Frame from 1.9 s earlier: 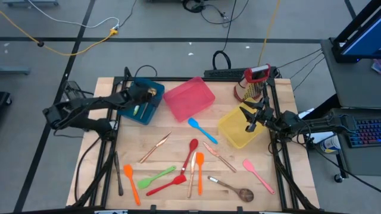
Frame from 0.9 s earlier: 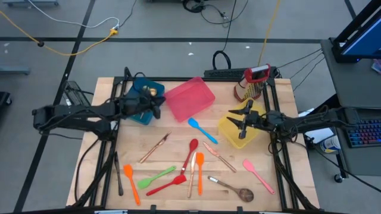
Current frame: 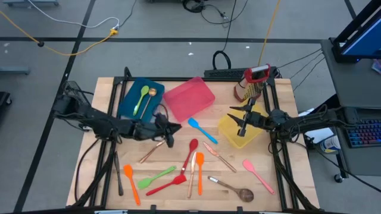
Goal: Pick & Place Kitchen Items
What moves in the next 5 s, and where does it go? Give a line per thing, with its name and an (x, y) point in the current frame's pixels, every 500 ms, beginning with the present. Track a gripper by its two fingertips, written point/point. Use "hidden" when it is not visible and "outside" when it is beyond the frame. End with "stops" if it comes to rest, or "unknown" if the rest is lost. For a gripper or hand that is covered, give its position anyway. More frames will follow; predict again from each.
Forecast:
red silicone spoon: (189, 155) (189, 155) (189, 155) (189, 155) (189, 155) (190, 155) (190, 154) (182, 142) (172, 128) (163, 116) (154, 106)
robot's left gripper: (182, 126)/(183, 127) (193, 136)/(194, 137) (191, 148)/(192, 150) (189, 151)/(192, 156) (191, 153)/(193, 157) (189, 153)/(192, 157) (188, 152)/(189, 153) (183, 141)/(184, 142) (172, 125)/(173, 125) (161, 113)/(162, 113) (151, 103)/(152, 104)

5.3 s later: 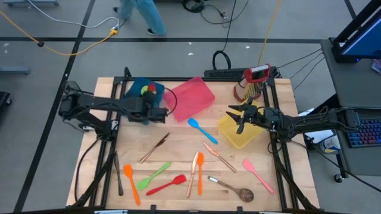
robot's left gripper: (145, 97)/(146, 98) (139, 96)/(140, 96) (147, 98)/(148, 99) (151, 99)/(153, 99) (151, 98)/(154, 100) (151, 97)/(155, 99) (152, 97)/(155, 99) (152, 95)/(156, 97) (151, 84)/(155, 86) stops
robot's right gripper: (226, 111)/(228, 106) (226, 111)/(228, 106) (226, 111)/(228, 106) (226, 111)/(228, 106) (226, 111)/(228, 106) (226, 111)/(228, 106) (225, 124)/(225, 119) (224, 140)/(224, 134) (216, 153)/(215, 146) (217, 173)/(215, 167) (220, 184)/(219, 178)

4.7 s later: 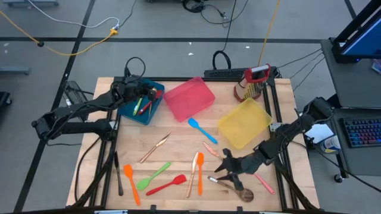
dark wooden spoon: (234, 190) (234, 190) (234, 190) (234, 188) (233, 185) (228, 174) (223, 162) (218, 151) (216, 148) (213, 146) (212, 146)
robot's left gripper: (150, 83)/(154, 85) (150, 83)/(154, 85) (150, 83)/(154, 85) (150, 83)/(154, 85) (158, 88)/(161, 91) (173, 113)/(173, 118) (179, 131)/(178, 137) (189, 136)/(188, 142) (201, 140)/(200, 145) stops
robot's right gripper: (217, 180)/(215, 173) (225, 189)/(224, 182) (229, 190)/(229, 184) (227, 187)/(227, 181) (228, 180)/(228, 179) (224, 176)/(224, 175) (216, 165)/(216, 164) (210, 150)/(210, 149) (206, 146)/(207, 145) stops

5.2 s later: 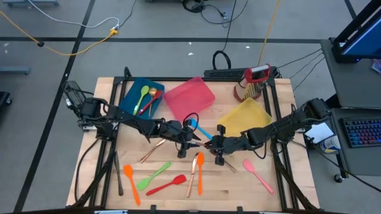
dark wooden spoon: (212, 146) (211, 145) (210, 144) (210, 144) (210, 143) (208, 131) (180, 115) (152, 99) (141, 102) (146, 101) (149, 99)
robot's left gripper: (201, 140)/(200, 146) (202, 140)/(201, 146) (202, 141)/(201, 146) (202, 142)/(201, 144) (202, 141)/(201, 142) (198, 131)/(198, 133) (177, 110)/(178, 112) (150, 100)/(152, 101) (138, 104)/(139, 105) (144, 101)/(145, 101) (145, 103)/(146, 105)
robot's right gripper: (204, 146)/(205, 145) (204, 144)/(204, 142) (203, 143)/(203, 141) (203, 143)/(203, 141) (202, 142)/(203, 136) (208, 136)/(209, 129) (213, 135)/(213, 128) stops

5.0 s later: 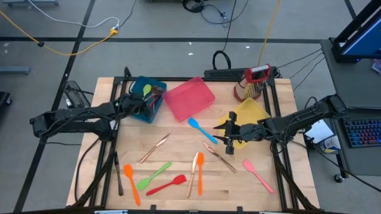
robot's left gripper: (145, 103)/(146, 105) (141, 104)/(144, 106) (147, 101)/(150, 102) (161, 108)/(161, 108) (170, 129)/(170, 129) (175, 138)/(175, 138) (175, 133)/(176, 134) (175, 136)/(175, 137) (174, 136)/(175, 138) (175, 132)/(176, 137) (169, 139)/(170, 142)

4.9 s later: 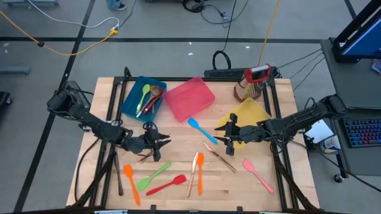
copper knife: (155, 147) (155, 147) (155, 147) (155, 147) (157, 148) (160, 148) (164, 147) (172, 140) (183, 126) (189, 114) (192, 104)
robot's left gripper: (171, 138)/(172, 141) (161, 141)/(162, 144) (157, 145)/(160, 151) (155, 146)/(158, 150) (156, 147)/(157, 149) (158, 147)/(158, 148) (164, 147)/(165, 148) (174, 141)/(175, 142) (185, 125)/(185, 127) (194, 107)/(194, 109) (195, 98)/(196, 100)

